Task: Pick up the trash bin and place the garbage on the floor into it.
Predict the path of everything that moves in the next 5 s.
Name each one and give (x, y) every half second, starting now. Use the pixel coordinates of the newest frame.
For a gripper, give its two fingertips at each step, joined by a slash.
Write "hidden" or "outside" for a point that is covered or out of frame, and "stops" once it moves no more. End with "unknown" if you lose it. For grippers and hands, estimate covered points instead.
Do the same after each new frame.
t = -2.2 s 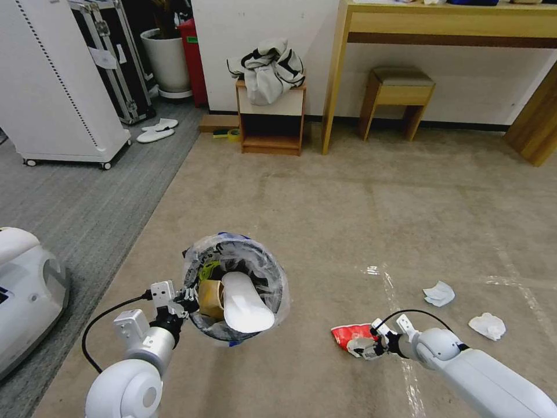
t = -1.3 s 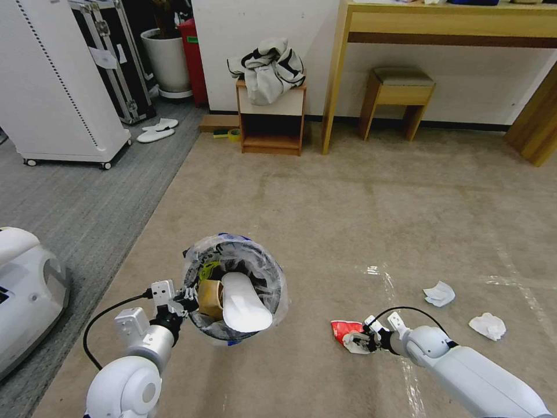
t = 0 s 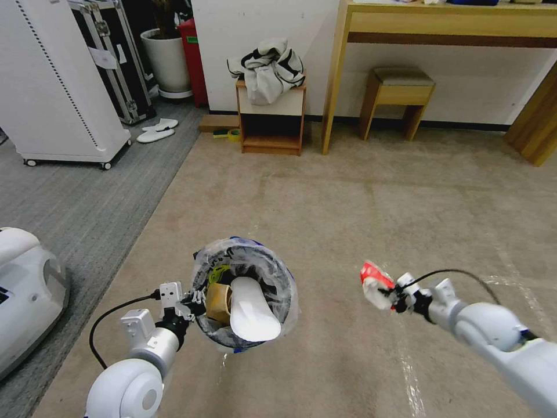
trash bin with plastic liner: (245, 294) (253, 299) (260, 313) (267, 328) (275, 332) (282, 335) (289, 338) (291, 340) stops
red and white paper wrapper: (379, 286) (375, 238) (348, 243) (320, 249) (308, 282) (295, 314) (287, 338) (292, 327) (298, 320) stops
robot's left gripper: (204, 281)/(204, 281) (211, 286)/(212, 286) (216, 300)/(216, 300) (222, 312)/(223, 312) (224, 314)/(225, 314) (232, 315)/(233, 315) (244, 321)/(245, 320) (246, 323)/(247, 323) (245, 321)/(246, 321) (246, 319)/(247, 319) (250, 321)/(251, 320)
robot's right gripper: (378, 294)/(378, 294) (378, 244)/(378, 244) (346, 232)/(346, 232) (331, 253)/(331, 253) (318, 313)/(318, 313) (301, 346)/(301, 346) (294, 339)/(294, 340) (299, 330)/(299, 330) (309, 323)/(308, 324) (305, 322)/(304, 336) (304, 319)/(306, 364)

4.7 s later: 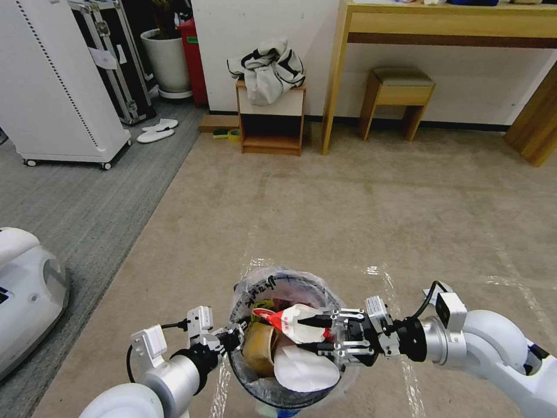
trash bin with plastic liner: (292, 340) (294, 341) (291, 334) (280, 325) (279, 319) (277, 314) stops
red and white paper wrapper: (294, 322) (298, 322) (291, 317) (280, 309) (279, 304) (277, 298) stops
crumpled white tissue: hidden hidden hidden hidden hidden hidden (487, 327) hidden hidden (449, 301) (444, 296)
robot's left gripper: (247, 319)/(248, 319) (251, 322)/(251, 322) (244, 318)/(245, 317) (234, 312)/(235, 312) (231, 305)/(231, 305) (228, 301)/(229, 301) (231, 302)/(231, 302) stops
robot's right gripper: (304, 322)/(304, 346) (304, 317)/(309, 372) (311, 292)/(320, 356) (336, 240)/(333, 291) (383, 207)/(365, 242) (414, 213)/(387, 239) (431, 232)/(401, 250) (442, 249)/(409, 262) (440, 251)/(408, 264) stops

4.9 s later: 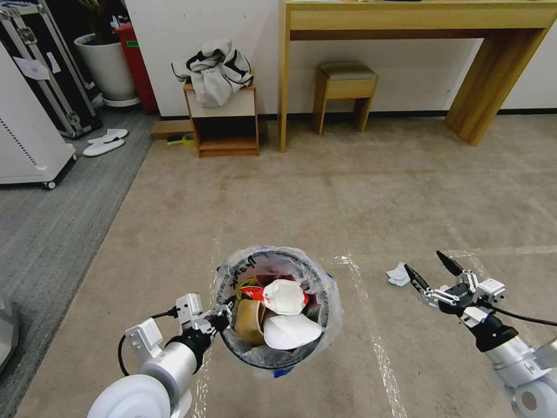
crumpled white tissue: (444, 296) (443, 296) (443, 296) (442, 296) (439, 293) (439, 293) (441, 301) (453, 328) (455, 332) (456, 334) (462, 345)

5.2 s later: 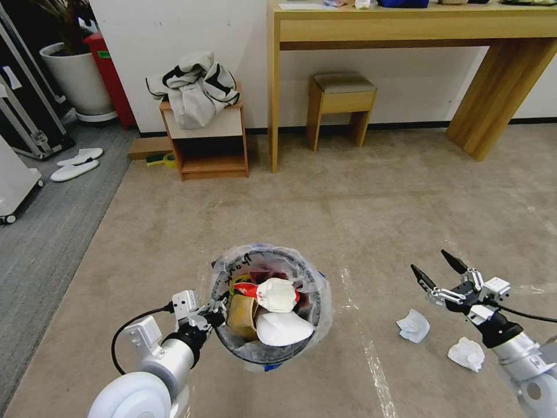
robot's right gripper: (444, 253)/(414, 267) (458, 250)/(426, 264) (463, 256)/(432, 265) (459, 283)/(429, 290) (473, 301)/(445, 313) (489, 315)/(460, 326) (505, 348)/(476, 358) (493, 345)/(464, 352) (494, 349)/(463, 353) (490, 352)/(458, 354) (491, 354)/(458, 355)

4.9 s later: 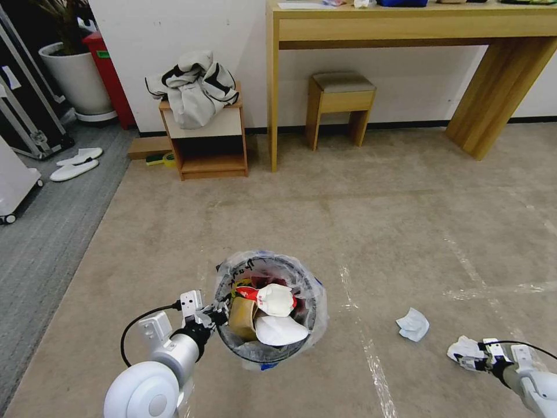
robot's right gripper: (490, 353)/(457, 354) (487, 356)/(463, 357) (474, 355)/(467, 354) (474, 358)/(474, 358) (475, 352)/(470, 351) (485, 354)/(462, 353) (496, 360)/(462, 357) (488, 354)/(454, 349) (487, 362)/(453, 357) (484, 360)/(454, 355) (485, 359)/(462, 355)

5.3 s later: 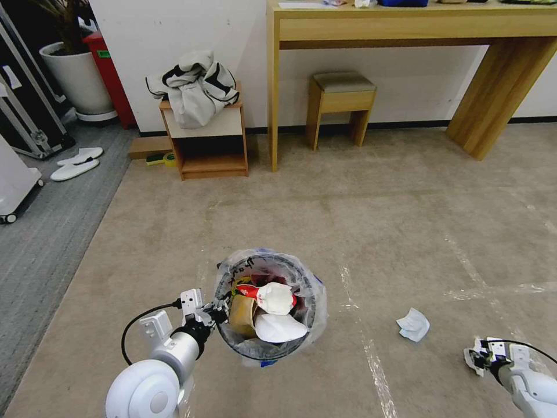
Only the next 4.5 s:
trash bin with plastic liner: (270, 307) (271, 306) (274, 308) (277, 311) (282, 314) (289, 320) (293, 321) (297, 322) (302, 324) (305, 325)
red and white paper wrapper: (270, 297) (270, 297) (273, 299) (276, 301) (281, 305) (288, 309) (291, 309) (297, 310) (304, 311) (307, 313)
crumpled white tissue: (476, 357) (480, 353) (481, 331) (463, 286) (430, 243) (392, 216) (354, 230) (333, 260) (317, 290) (313, 305)
robot's left gripper: (229, 294)/(229, 294) (229, 293)/(230, 293) (230, 293)/(231, 293) (233, 295)/(233, 295) (238, 300)/(239, 300) (244, 307)/(244, 307) (247, 309)/(247, 308) (250, 308)/(251, 307) (258, 309)/(258, 309) (263, 312)/(263, 311)
robot's right gripper: (483, 353)/(472, 352) (482, 349)/(482, 349) (488, 339)/(488, 339) (470, 283)/(470, 283) (432, 240)/(432, 240) (391, 212)/(391, 212) (355, 229)/(355, 230) (327, 265)/(327, 265) (315, 290)/(315, 290) (312, 301)/(311, 303)

